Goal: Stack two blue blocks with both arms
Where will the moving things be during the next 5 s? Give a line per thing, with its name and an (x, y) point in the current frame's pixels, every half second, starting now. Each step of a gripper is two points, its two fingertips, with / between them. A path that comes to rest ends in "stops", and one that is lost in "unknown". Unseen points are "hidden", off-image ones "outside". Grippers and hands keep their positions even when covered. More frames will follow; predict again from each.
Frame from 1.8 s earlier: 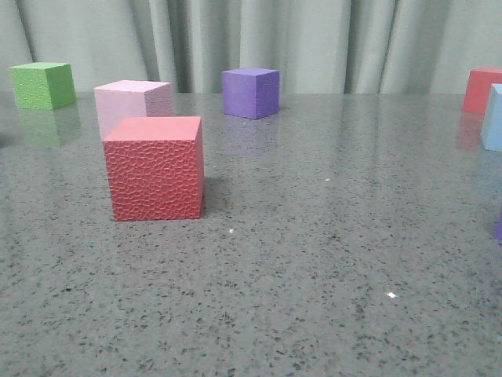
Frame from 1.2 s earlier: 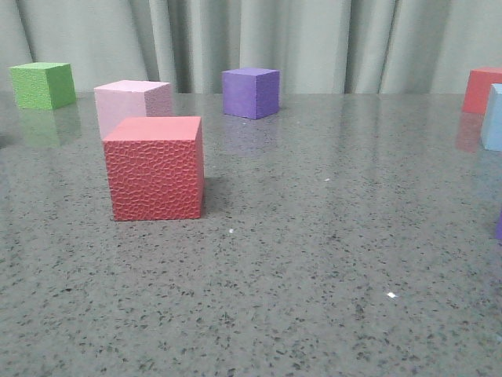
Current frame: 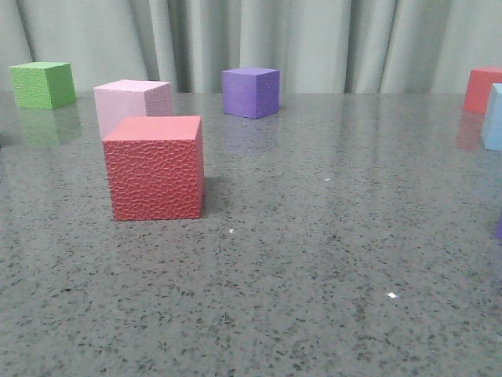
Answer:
light blue block: (495, 117) (495, 117) (495, 117) (495, 117) (495, 117) (495, 117) (495, 117) (495, 117) (495, 117) (495, 115) (492, 90)
robot's right gripper: outside outside outside outside outside outside outside outside (495, 101)/outside (500, 103)/outside (489, 78)/outside

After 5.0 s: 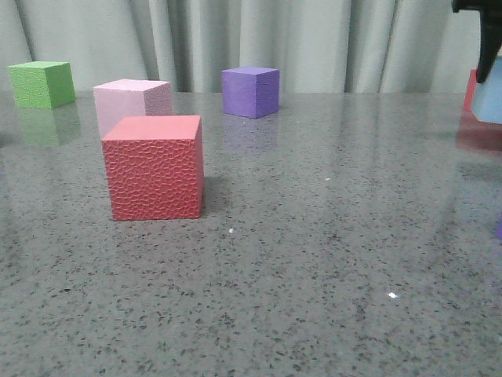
light blue block: (492, 90) (382, 38) (313, 90) (300, 103) (300, 109) (299, 115) (297, 118) stops
robot's right gripper: (489, 78)/outside (357, 21)/(404, 28) (277, 75)/(319, 80) (274, 86)/(318, 92) (274, 88)/(317, 94) (273, 99)/(317, 104) (269, 74)/(321, 81) outside outside outside outside

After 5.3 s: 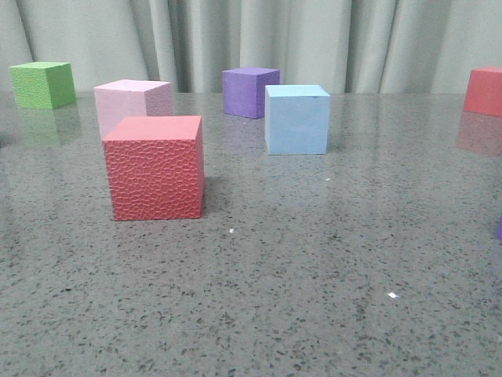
light blue block: hidden hidden hidden hidden hidden hidden hidden hidden hidden (8, 60) (108, 1)

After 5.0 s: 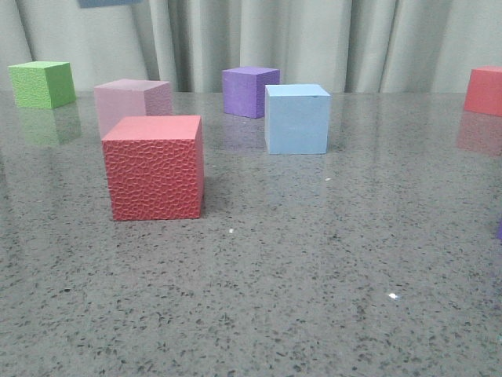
light blue block: (108, 1) (215, 6) (260, 15) (263, 15) (273, 16) (283, 22) (292, 44) (293, 47) (292, 50) (293, 54) (294, 58)
robot's left gripper: outside outside outside outside outside outside (262, 9)/outside (264, 16)/(304, 6) (262, 23)/(302, 13) (262, 22)/(302, 13) (258, 22)/(310, 10)

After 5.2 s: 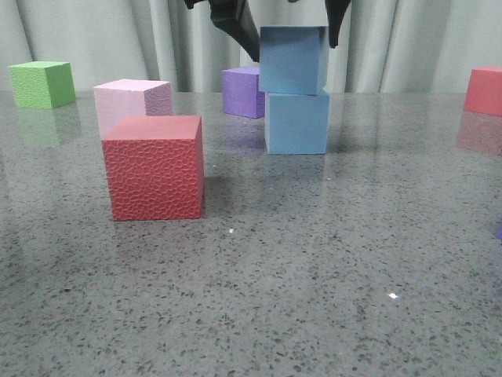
robot's left gripper: (258, 20)/(311, 7) outside outside outside outside outside outside outside outside outside outside

